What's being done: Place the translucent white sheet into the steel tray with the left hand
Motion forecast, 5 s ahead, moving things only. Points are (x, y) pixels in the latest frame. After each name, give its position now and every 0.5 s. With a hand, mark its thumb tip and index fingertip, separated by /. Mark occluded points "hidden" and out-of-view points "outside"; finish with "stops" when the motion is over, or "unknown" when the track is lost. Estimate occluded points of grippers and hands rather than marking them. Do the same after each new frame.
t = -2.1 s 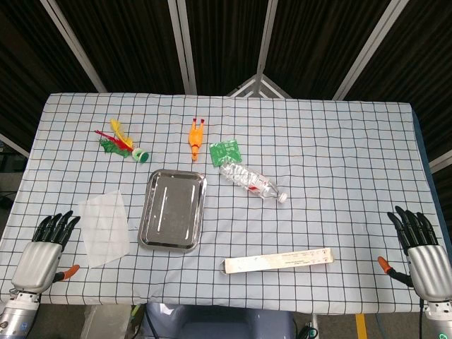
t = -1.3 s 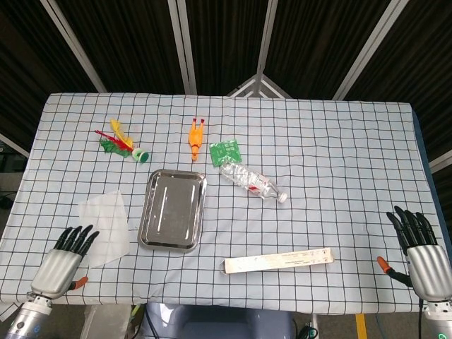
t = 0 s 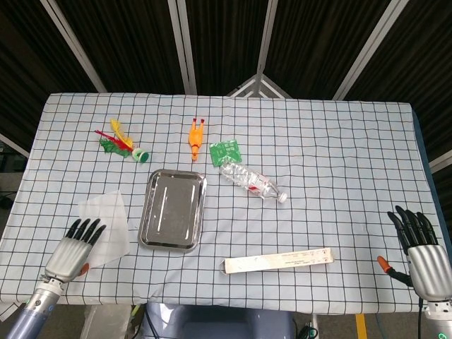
translucent white sheet: (105, 228) (105, 225) (105, 222) (106, 219) (111, 215) (131, 209) (164, 198) (163, 217) (165, 210) (173, 214) (173, 213)
left hand: (88, 265)/(105, 226) (93, 259)/(108, 222) (98, 256)/(111, 222) (102, 249)/(108, 237) (107, 239)/(110, 232) (120, 215)/(124, 207) (155, 220)/(161, 213) (150, 242)/(155, 234) (153, 234)/(160, 227) (163, 237)/(170, 231) (154, 235)/(167, 224)

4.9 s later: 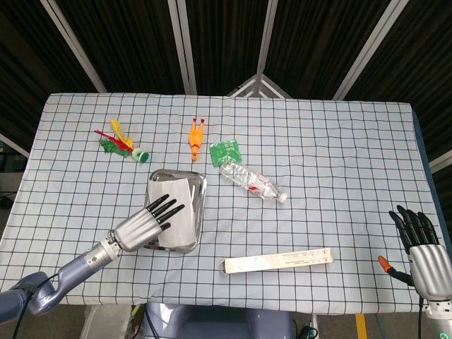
left hand: (156, 236)/(165, 229) (144, 230)/(173, 205) (141, 230)/(163, 206) (145, 230)/(162, 206) (161, 232)/(175, 206) (158, 237)/(173, 210) (156, 238)/(176, 209) (159, 239)/(179, 210) (162, 239)/(183, 209) (161, 239)/(183, 210) (157, 239)/(180, 211)

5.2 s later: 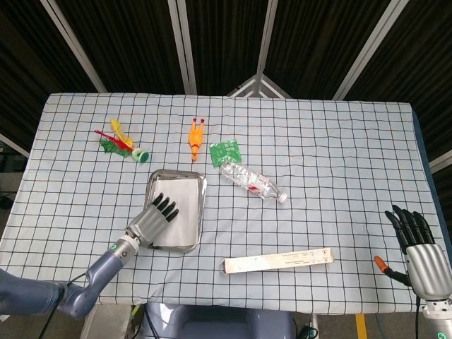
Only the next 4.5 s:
left hand: (155, 239)/(178, 210) (157, 237)/(180, 208) (148, 239)/(171, 208) (145, 271)/(175, 234) (157, 276)/(180, 235) (161, 275)/(181, 233) (157, 274)/(179, 234) (151, 273)/(176, 234) (147, 269)/(175, 233) (144, 271)/(173, 235)

